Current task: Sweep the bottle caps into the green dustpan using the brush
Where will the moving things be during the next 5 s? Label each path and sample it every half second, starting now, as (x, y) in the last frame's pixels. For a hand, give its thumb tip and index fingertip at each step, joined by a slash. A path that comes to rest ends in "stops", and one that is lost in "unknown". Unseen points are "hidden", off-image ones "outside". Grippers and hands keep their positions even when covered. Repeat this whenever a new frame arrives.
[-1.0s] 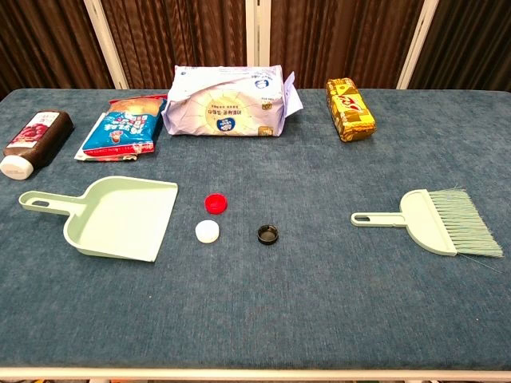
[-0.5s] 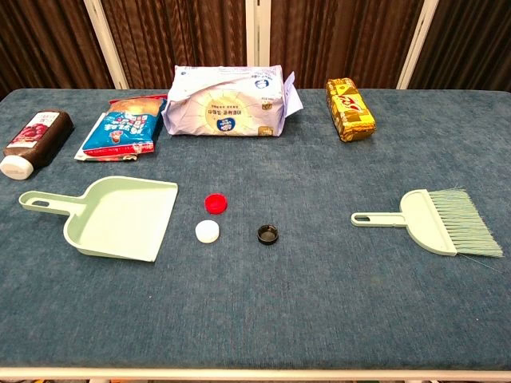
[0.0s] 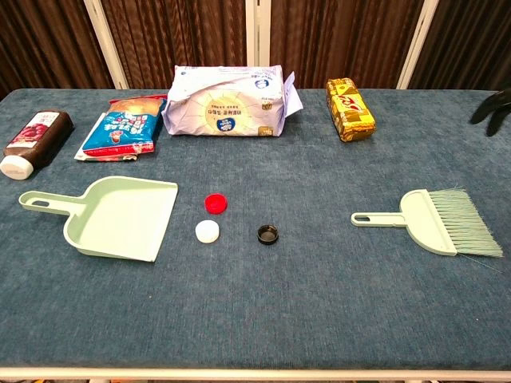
green hand brush: (436, 223) (436, 223) (436, 223) (436, 223) (436, 223) (445, 196) (472, 123) (481, 115) (483, 119) (482, 125) (453, 156)
green dustpan: (114, 217) (114, 217) (114, 217) (114, 217) (114, 217) (114, 217) (114, 217) (114, 217) (114, 217) (115, 215) (132, 211)
left hand: outside outside outside outside outside outside outside (41, 222)/(64, 187) (57, 218)/(68, 193) (61, 214)/(69, 194) (74, 214)/(81, 193)
right hand: (509, 164)/(473, 122) (398, 225)/(363, 184) (392, 231)/(369, 204) (390, 231)/(370, 207) (387, 231)/(372, 212) (395, 198)/(382, 178) (424, 114)/(412, 92) (434, 105)/(425, 82) (437, 109)/(430, 86) (435, 115)/(425, 93) (409, 138)/(396, 116)

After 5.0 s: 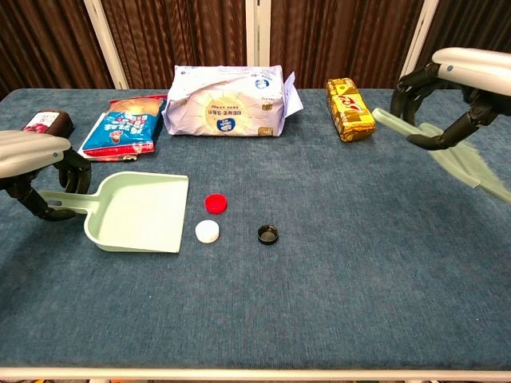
green hand brush: (453, 156) (354, 203) (300, 196) (251, 205) (220, 197) (224, 186) (241, 182) (253, 186) (245, 165) (346, 170) (398, 205)
green dustpan: (132, 211) (145, 214) (166, 217) (180, 221) (198, 223) (224, 223) (233, 219) (220, 216) (210, 220) (207, 224) (207, 224)
red bottle cap: (216, 203) (216, 203) (230, 204) (234, 204) hidden hidden (242, 195) (226, 194) (213, 196) stops
white bottle cap: (208, 231) (208, 231) (213, 232) (226, 235) (215, 238) (221, 235) (229, 231) (211, 227) (190, 229) (180, 232) (179, 232)
black bottle cap: (267, 235) (267, 235) (267, 235) hidden (236, 234) (243, 232) (253, 227) (235, 223) (213, 225) (203, 229) (202, 230)
left hand: (74, 214)/(81, 193) (89, 211)/(96, 191) (110, 214)/(118, 195) (123, 219)/(131, 199) (141, 219)/(148, 200) (168, 216)/(173, 197) (178, 213)/(182, 194) (165, 210)/(169, 191) (157, 209)/(163, 189) (146, 192)/(167, 164) (59, 149)/(81, 113)
right hand: (409, 138)/(396, 116) (313, 184)/(301, 158) (262, 176)/(252, 152) (215, 187)/(208, 160) (183, 174)/(176, 148) (188, 159)/(182, 133) (209, 155)/(202, 128) (223, 159)/(217, 132) (217, 138)/(211, 111) (312, 159)/(299, 136) (379, 198)/(338, 153)

